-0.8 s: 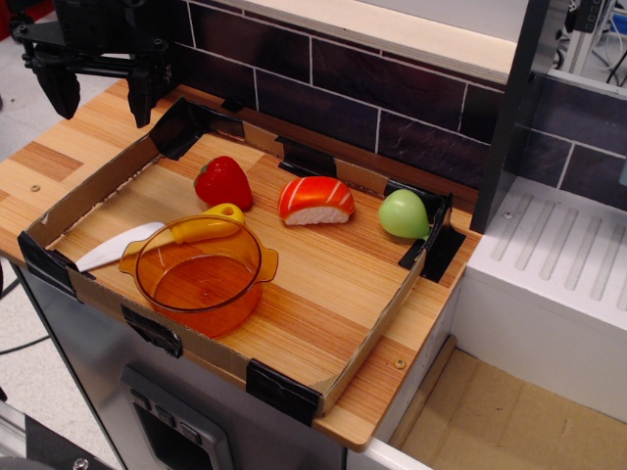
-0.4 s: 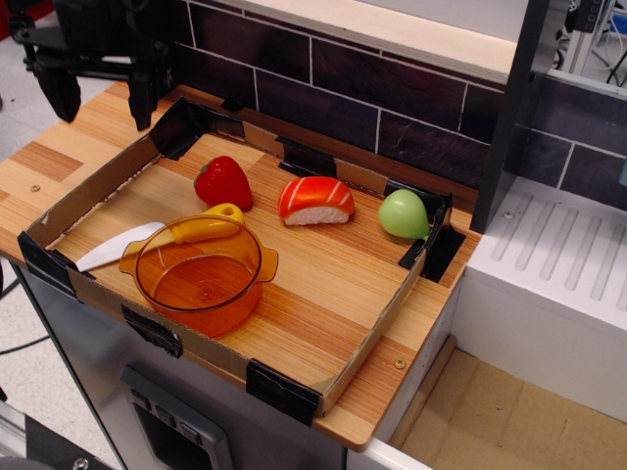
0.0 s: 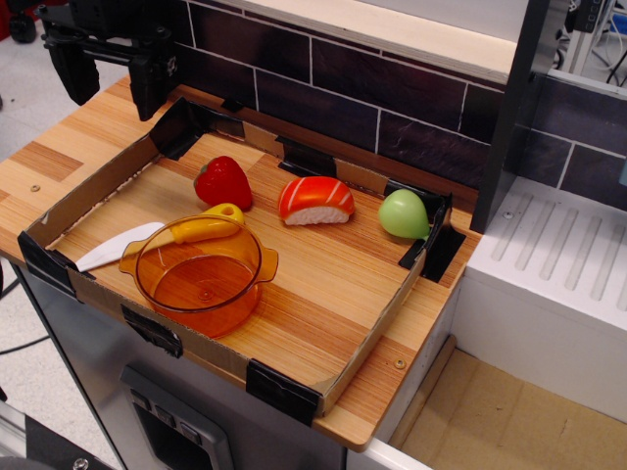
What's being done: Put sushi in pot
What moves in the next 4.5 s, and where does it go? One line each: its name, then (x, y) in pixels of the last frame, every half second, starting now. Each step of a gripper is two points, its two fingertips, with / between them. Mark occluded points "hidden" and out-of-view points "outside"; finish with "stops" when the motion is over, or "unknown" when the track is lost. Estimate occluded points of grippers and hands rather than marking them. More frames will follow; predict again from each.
salmon sushi piece: (315, 201) (315, 201) (315, 201) (315, 201) (315, 201) (314, 190) (298, 173) (241, 213) (208, 261) (195, 278)
black robot gripper: (81, 104)/(146, 119) (174, 86)/(209, 115) (230, 95)/(249, 133) (274, 128)/(286, 172) (301, 169)/(308, 213) (310, 177)/(315, 218) (294, 164)/(297, 201) (238, 203)/(234, 244) (211, 241)/(205, 280) (204, 254)/(197, 295)

